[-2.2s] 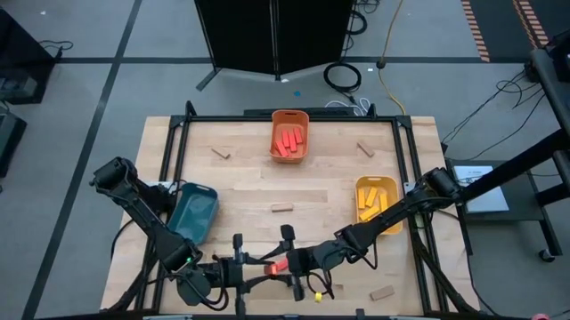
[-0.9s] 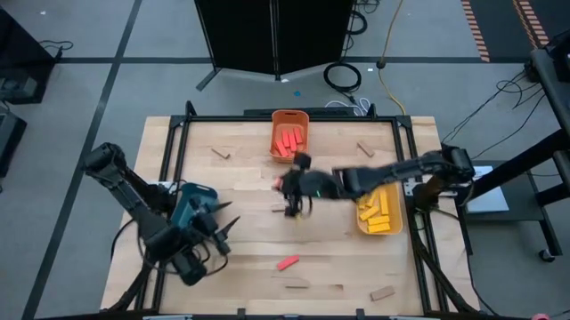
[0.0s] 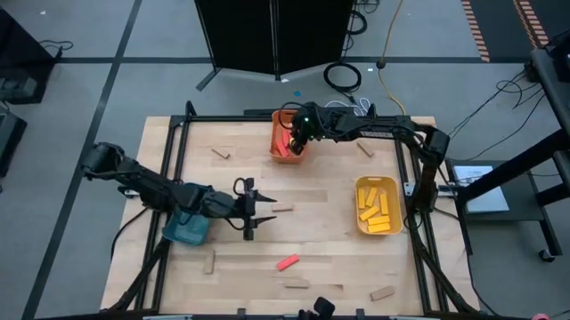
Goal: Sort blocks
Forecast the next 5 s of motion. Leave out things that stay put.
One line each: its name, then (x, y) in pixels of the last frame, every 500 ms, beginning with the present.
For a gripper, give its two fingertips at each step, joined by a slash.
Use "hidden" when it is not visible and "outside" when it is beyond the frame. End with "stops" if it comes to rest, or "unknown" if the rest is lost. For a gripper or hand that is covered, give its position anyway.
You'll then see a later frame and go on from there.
red block: (288, 262) (288, 262) (288, 262) (288, 262) (287, 262) (282, 264) (281, 250) (283, 195) (286, 134) stops
robot's left gripper: (277, 202)/(277, 216) (270, 209)/(268, 224) (245, 229)/(241, 246) (243, 232)/(240, 249) (243, 230)/(240, 247) (243, 230)/(240, 247) (243, 230)/(240, 247) (243, 230)/(240, 247) (243, 226)/(241, 242) (248, 213)/(247, 229) (246, 211)/(245, 227)
robot's right gripper: (290, 133)/(295, 128) (288, 152)/(291, 143) (288, 263)/(285, 251) (289, 268)/(286, 258) (287, 265)/(284, 254) (288, 266)/(286, 256) (289, 262)/(287, 256) (276, 197)/(276, 192) (292, 137)/(295, 132) (288, 143)/(294, 135) (279, 201)/(280, 190)

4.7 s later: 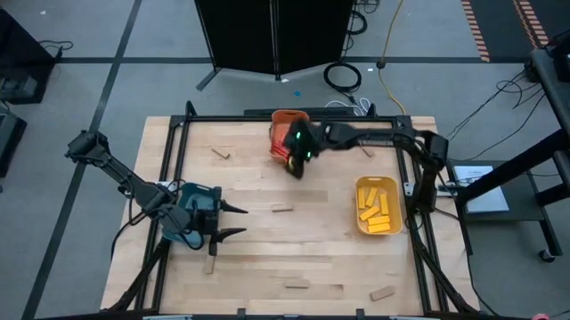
plain wooden block: (282, 208) (282, 208) (282, 208) (282, 208) (282, 208) (282, 208) (255, 205) (227, 203) (197, 205) (192, 215) (187, 225)
robot's left gripper: (248, 213)/(246, 229) (245, 210)/(244, 226) (241, 219)/(239, 235) (241, 217)/(239, 233) (241, 213)/(240, 229) (236, 197)/(238, 213) (218, 171)/(223, 185) (204, 156)/(209, 167) (199, 150)/(206, 160) stops
robot's right gripper: (283, 167)/(286, 159) (278, 210)/(280, 198) (274, 214)/(275, 203) (278, 210)/(278, 199) (284, 212)/(285, 202) (283, 211)/(284, 203) (265, 212)/(265, 206) (222, 207)/(223, 200) (192, 208)/(193, 201) (196, 206)/(197, 197) (201, 205)/(203, 191)

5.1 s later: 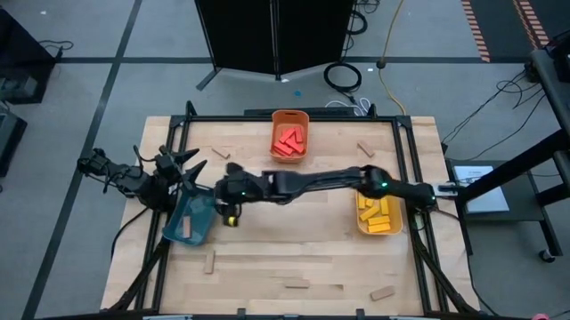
plain wooden block: (365, 148) (365, 148) (365, 148) (365, 148) (365, 148) (362, 146) (335, 143) (284, 159) (236, 186) (206, 200) (202, 200)
robot's left gripper: (199, 150)/(207, 161) (204, 155)/(209, 167) (207, 159)/(211, 171) (203, 149)/(210, 161) (200, 143)/(207, 154) (202, 145)/(209, 156) (202, 145)/(209, 157) (190, 135)/(200, 144) (183, 128)/(194, 135) (188, 128)/(199, 136) (188, 128)/(199, 136)
robot's right gripper: (210, 205)/(212, 192) (307, 170)/(315, 159) (351, 149)/(361, 143) (361, 149)/(370, 143) (364, 152)/(372, 146) (361, 150)/(366, 147) (338, 146)/(341, 143) (283, 159)/(285, 155) (238, 190)/(239, 185) (202, 202)/(203, 197) (202, 201)/(203, 195)

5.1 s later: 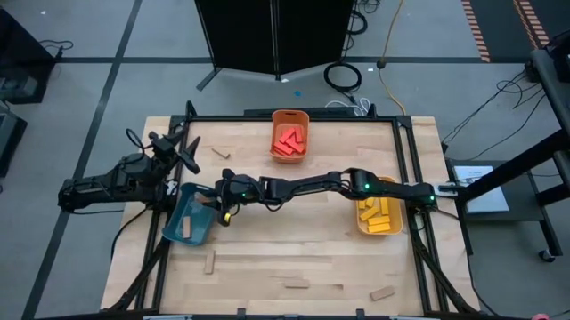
plain wooden block: (202, 199) (199, 203) (196, 207) (193, 212) stops
plain wooden block: (297, 284) (297, 284) (297, 284) (297, 284) hidden hidden hidden hidden hidden (230, 239) (200, 207)
robot's left gripper: (189, 129)/(200, 137) (191, 130)/(201, 138) (191, 130)/(201, 138) (191, 131)/(201, 138) (202, 138)/(209, 148) stops
robot's right gripper: (202, 201)/(204, 194) (204, 194)/(206, 184) (216, 155)/(221, 148) (223, 163)/(227, 156) (273, 211)/(277, 202) (295, 281)/(295, 268) (296, 292)/(298, 279) (297, 288)/(298, 276) (287, 280)/(287, 275) (225, 236)/(224, 230) (196, 207)/(196, 201)

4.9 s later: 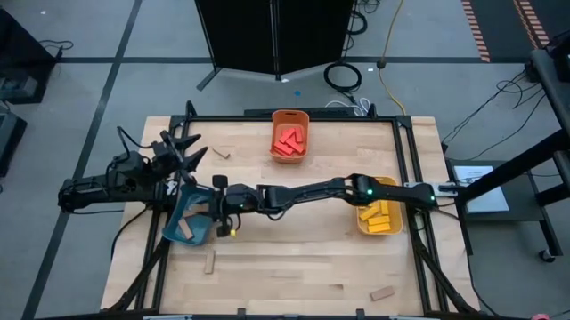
plain wooden block: (199, 208) (203, 202) (194, 220) (191, 228) stops
robot's right gripper: (197, 209)/(196, 203) (200, 204)/(200, 197) (198, 203)/(199, 191) (242, 209)/(246, 200) (314, 249)/(325, 245) (363, 298)/(375, 298) (366, 314)/(367, 302) (390, 296)/(386, 285) (388, 298)/(384, 287) (384, 297)/(380, 287) (380, 296)/(378, 290)

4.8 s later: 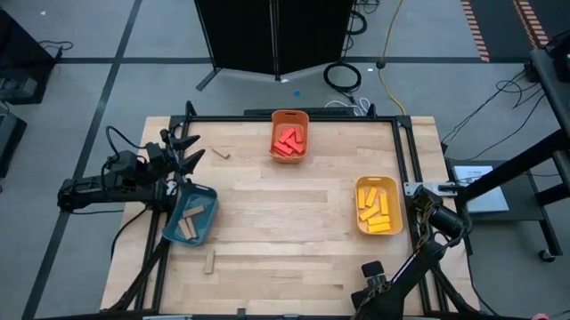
plain wooden block: hidden hidden hidden hidden hidden hidden hidden hidden hidden (208, 191) (202, 201)
robot's left gripper: (200, 137)/(205, 150) (200, 137)/(205, 150) (201, 138)/(206, 151) (201, 138)/(205, 151) (200, 138)/(205, 151) (200, 138)/(205, 151) (200, 138)/(205, 151) (200, 138)/(205, 151) (200, 134)/(207, 146) (184, 121)/(196, 128) (187, 122)/(199, 129)
robot's right gripper: (385, 296)/(381, 286) (363, 291)/(362, 288) (366, 317)/(367, 308) (371, 318)/(377, 306) (370, 313)/(376, 300) (368, 305)/(374, 295) (363, 300)/(367, 295) (319, 270)/(322, 265) (242, 203)/(244, 197) (201, 193)/(202, 187) (200, 199)/(202, 191)

